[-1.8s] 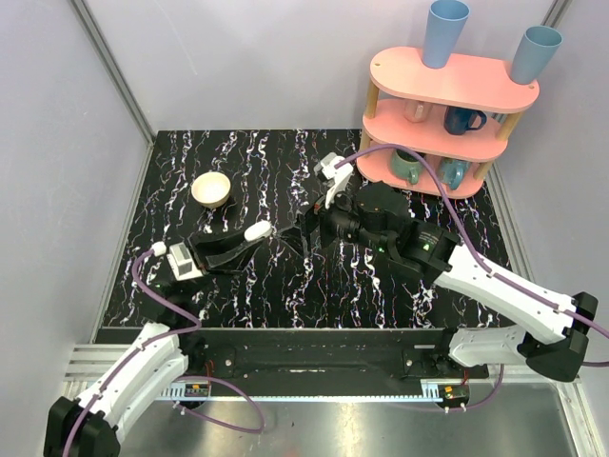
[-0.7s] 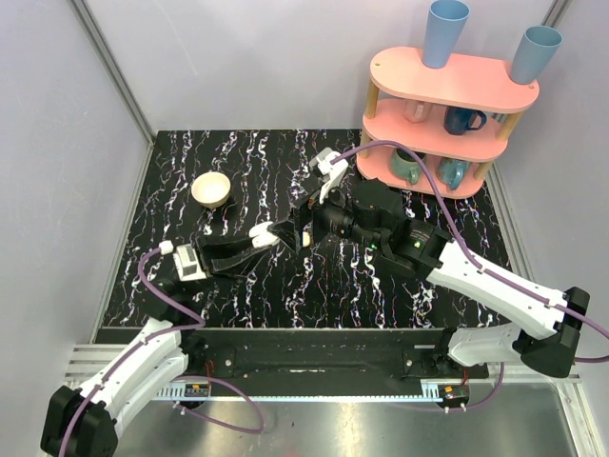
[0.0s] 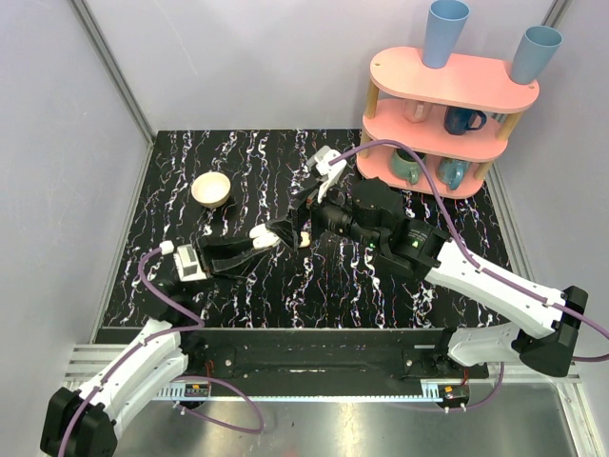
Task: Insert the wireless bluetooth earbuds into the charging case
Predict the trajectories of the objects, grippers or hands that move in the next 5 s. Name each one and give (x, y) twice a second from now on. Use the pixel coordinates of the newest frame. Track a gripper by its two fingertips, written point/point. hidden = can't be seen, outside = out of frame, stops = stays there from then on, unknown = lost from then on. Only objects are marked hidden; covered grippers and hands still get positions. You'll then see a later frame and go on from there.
right gripper: (266, 225)/(270, 222) (276, 218)/(294, 188) (343, 215)/(339, 193) (379, 231)/(385, 216) (383, 251)/(399, 248) (385, 251)/(399, 248) (387, 252)/(400, 249) stops

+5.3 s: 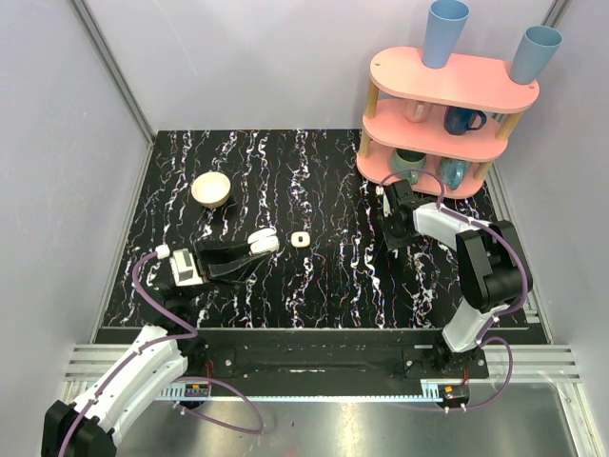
white charging case: (264, 241) (264, 241) (265, 238) (265, 234) (265, 229) (263, 223) stops
first white earbud: (395, 251) (395, 251) hidden hidden (304, 193) (292, 202) (277, 215) (271, 217) (268, 218) stops
left gripper: (258, 243)/(268, 253) (258, 243)/(268, 253) (259, 240)/(269, 250) (259, 236)/(269, 246) (259, 231)/(269, 242) (257, 226)/(268, 236) stops
right gripper: (391, 250)/(398, 249) (391, 249)/(398, 248) (390, 234)/(396, 234) (354, 219)/(360, 216) (317, 203)/(323, 198) (290, 206)/(296, 199) (275, 219)/(280, 212) (269, 221)/(273, 214) (266, 222)/(271, 214) stops

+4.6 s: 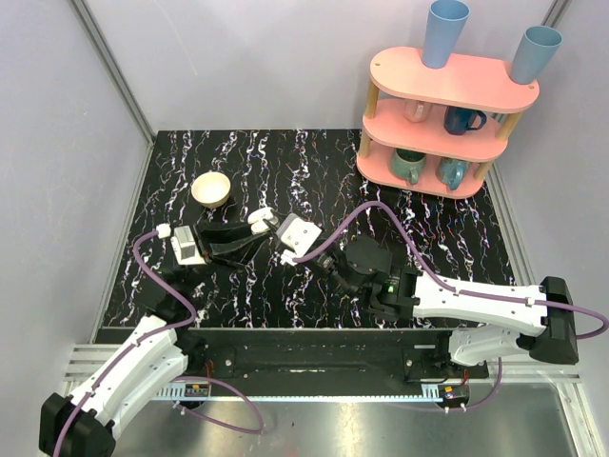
right gripper: (265, 222)/(270, 214) (264, 224)/(269, 217) (264, 225)/(271, 215) (274, 221)/(292, 201) (290, 214)/(321, 181) (359, 227)/(370, 192) (365, 263)/(383, 259) (364, 272)/(382, 274) stops

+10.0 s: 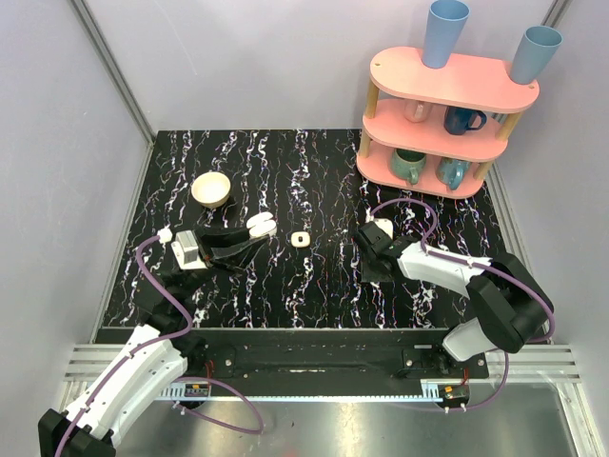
right gripper: (363, 278)/(375, 278) (363, 278)/(375, 278) (363, 278)/(375, 278) (363, 278)/(375, 278) (364, 278)/(374, 278) (360, 271)/(367, 272) stops

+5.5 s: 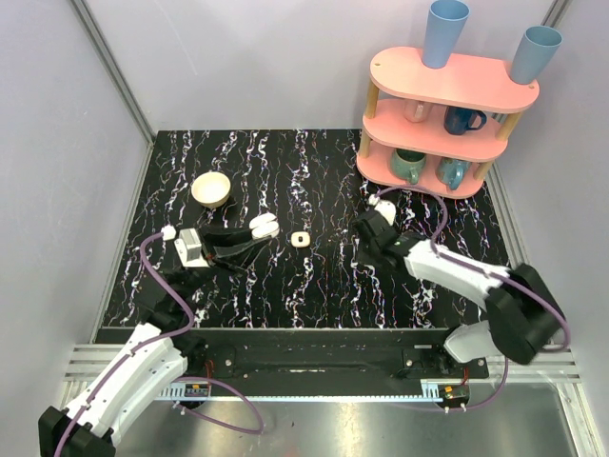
white charging case: (265, 226) (267, 224) (267, 225) (268, 221) (268, 217) (269, 214) (269, 214) (270, 213) (269, 212) (264, 211) (257, 211)
left gripper: (259, 228)/(270, 238) (261, 227)/(273, 236) (262, 227)/(273, 237) (263, 224)/(275, 232) (263, 221)/(276, 228) (263, 220)/(276, 227) (264, 219)/(276, 226) (264, 218)/(277, 225) (263, 218)/(275, 225) (258, 218)/(271, 224) (253, 219)/(266, 224)
right gripper: (360, 262)/(364, 263) (334, 209)/(336, 206) (298, 200)/(300, 196) (281, 204)/(284, 200) (274, 209)/(277, 205) (269, 212)/(272, 208) (266, 213)/(269, 209) (264, 215)/(267, 211) (262, 215)/(265, 211) (260, 214)/(265, 208) (259, 209)/(273, 200)

